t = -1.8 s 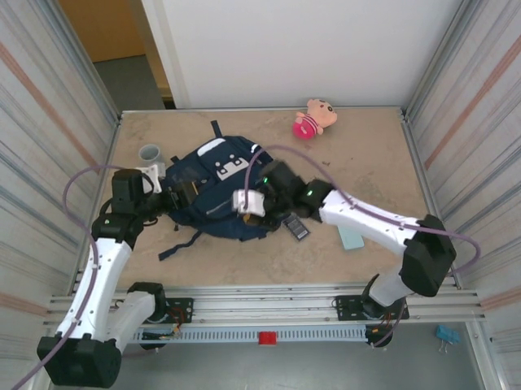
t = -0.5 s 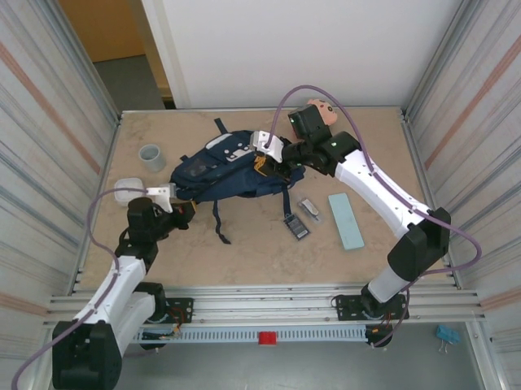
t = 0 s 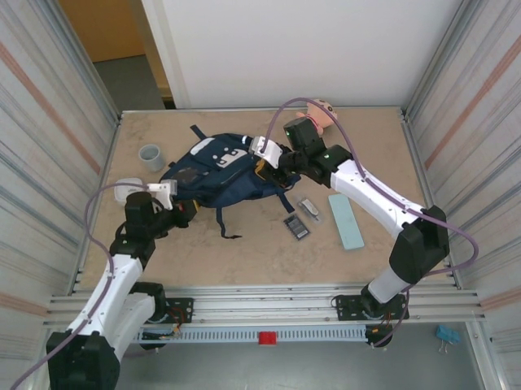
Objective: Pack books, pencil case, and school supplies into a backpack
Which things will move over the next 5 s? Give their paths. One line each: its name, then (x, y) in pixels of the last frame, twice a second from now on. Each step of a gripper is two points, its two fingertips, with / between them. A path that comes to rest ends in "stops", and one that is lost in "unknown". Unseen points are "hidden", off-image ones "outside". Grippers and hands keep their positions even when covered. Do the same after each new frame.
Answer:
navy blue backpack: (230, 171) (230, 168) (227, 169) (224, 170) (221, 171) (228, 176) (234, 181) stops
robot's left gripper: (198, 202)/(198, 202) (199, 209)/(200, 209) (202, 205)/(202, 205) (215, 202)/(215, 202) (239, 211)/(241, 212) (216, 192)/(229, 213) (227, 207)/(229, 212) (230, 217)/(230, 218) (230, 216)/(230, 217) (230, 216)/(230, 217) (225, 211)/(225, 211)
robot's right gripper: (256, 168)/(257, 167) (263, 164)/(263, 163) (263, 162)/(264, 161) (260, 177)/(260, 177) (252, 185)/(253, 184) (262, 191)/(262, 190) (268, 195)/(268, 194) (252, 205)/(261, 189) (232, 204)/(245, 192) (231, 205)/(235, 202) (264, 184)/(264, 184)

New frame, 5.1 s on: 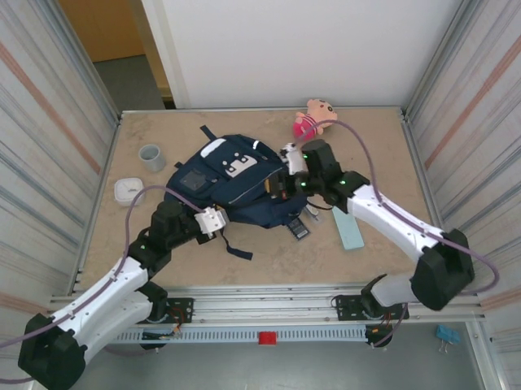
navy blue backpack: (235, 182) (236, 188) (230, 189) (238, 191) (233, 195) (229, 200) (226, 206) (223, 205) (218, 218) (216, 218) (220, 211)
robot's left gripper: (225, 210)/(225, 211) (216, 198)/(228, 217) (252, 193)/(260, 212) (255, 202)/(255, 203) (217, 201)/(218, 203) (229, 181)/(242, 205) (251, 200)/(251, 200) (231, 202)/(231, 202) (211, 184)/(229, 204) (174, 214)/(197, 209) (192, 228)/(211, 219)
robot's right gripper: (267, 183)/(268, 183) (277, 181)/(278, 181) (263, 181)/(264, 180) (282, 172)/(283, 172) (295, 164)/(296, 164) (263, 167)/(264, 167) (258, 174)/(259, 174) (275, 162)/(276, 163) (285, 155)/(298, 157) (246, 209)/(259, 211) (246, 203)/(258, 208)

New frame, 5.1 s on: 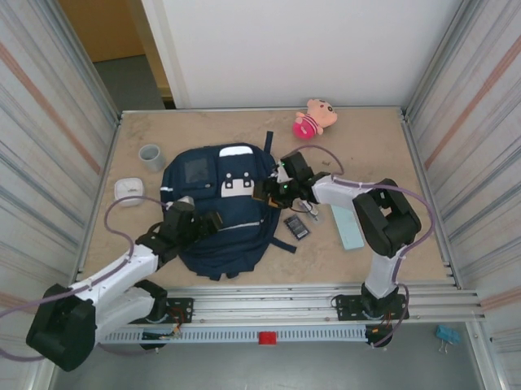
navy blue backpack: (221, 209) (224, 207) (226, 206) (226, 205) (226, 205) (226, 205) (226, 204) (219, 197) (222, 210) (223, 213) (223, 215)
robot's left gripper: (199, 227)/(218, 219) (197, 213)/(219, 204) (193, 231)/(213, 220) (194, 204)/(219, 203) (236, 195)/(251, 215) (250, 200)/(263, 223) (253, 205)/(264, 231) (254, 209)/(255, 210) (241, 204)/(242, 205) (245, 210)/(245, 211) (238, 197)/(244, 212)
robot's right gripper: (254, 194)/(266, 200) (271, 184)/(284, 189) (258, 230)/(273, 236) (280, 193)/(293, 199) (298, 192)/(313, 195) (300, 197)/(315, 199) (300, 198)/(315, 201) (301, 199)/(316, 202) (284, 208)/(297, 195) (252, 210)/(255, 191) (248, 206)/(248, 205)

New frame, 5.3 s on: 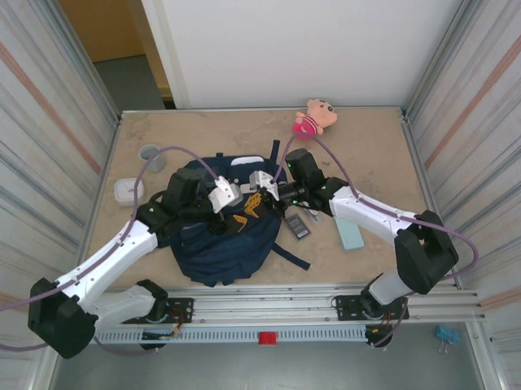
robot's left gripper: (238, 199)/(246, 219) (240, 212)/(241, 213) (234, 216)/(235, 217) (233, 217)/(233, 218) (232, 216)/(233, 217) (232, 216)/(233, 217) (233, 215)/(234, 216) (234, 212)/(235, 213) (235, 209)/(236, 210) (236, 209)/(236, 210) (237, 201)/(238, 202)
robot's right gripper: (245, 207)/(245, 207) (257, 202)/(257, 192) (271, 197)/(275, 185) (263, 193)/(268, 185) (267, 204)/(268, 202) (272, 209)/(275, 202) (264, 215)/(266, 208) (264, 214)/(265, 211) (267, 209)/(267, 208) (264, 204)/(265, 202) (265, 203)/(266, 203)

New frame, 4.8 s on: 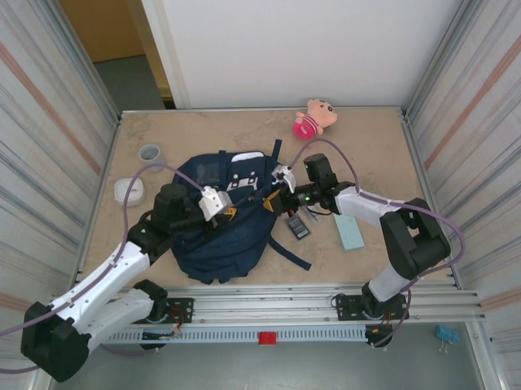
navy blue backpack: (224, 214) (226, 204) (227, 203) (228, 203) (229, 203) (227, 202) (226, 202) (227, 202) (230, 201) (233, 200) (236, 199)
robot's left gripper: (234, 207)/(235, 208) (241, 195)/(242, 196) (249, 191)/(250, 191) (246, 193)/(246, 194) (246, 198)/(246, 199) (229, 203)/(241, 209) (229, 228)/(241, 226) (234, 227)/(242, 225) (232, 224)/(232, 224) (232, 224)/(232, 224) (238, 223)/(238, 223)
robot's right gripper: (264, 203)/(265, 203) (262, 206)/(262, 206) (252, 217)/(255, 216) (270, 191)/(275, 197) (251, 189)/(253, 193) (248, 190)/(248, 191) (245, 191)/(246, 192) (243, 193)/(244, 193) (253, 191)/(253, 192) (251, 187)/(257, 196) (253, 194)/(255, 196)

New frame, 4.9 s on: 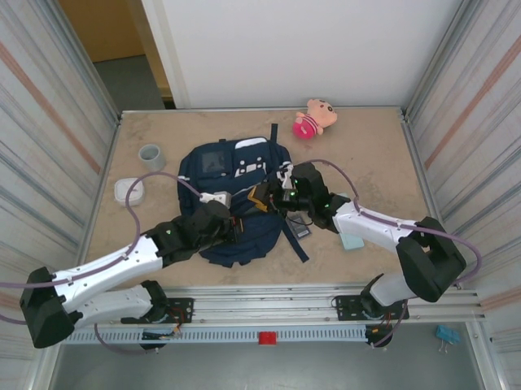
navy blue backpack: (234, 199) (239, 198) (242, 197) (245, 196) (246, 196) (251, 195) (252, 195) (255, 199) (253, 202) (249, 203) (245, 204)
small black calculator: (298, 227) (299, 226) (300, 226) (305, 225) (307, 224) (315, 221) (318, 219) stops
small clear stationery case: hidden hidden (309, 209) (311, 208) hidden hidden hidden (325, 202) hidden hidden hidden
robot's left gripper: (240, 223)/(240, 223) (228, 227)/(228, 227) (238, 223)/(238, 223) (225, 224)/(225, 224) (231, 221)/(231, 221) (228, 218)/(228, 218) (231, 220)/(231, 220) (208, 203)/(208, 203) (185, 188)/(198, 183) (162, 184)/(179, 177) (164, 193)/(181, 185)
robot's right gripper: (249, 195)/(252, 198) (268, 183)/(273, 192) (252, 192)/(255, 196) (270, 184)/(274, 190) (249, 197)/(252, 201) (267, 189)/(271, 194) (253, 200)/(256, 203) (252, 177)/(253, 178) (249, 170)/(250, 171) (236, 153)/(237, 154) (230, 179)/(240, 185)

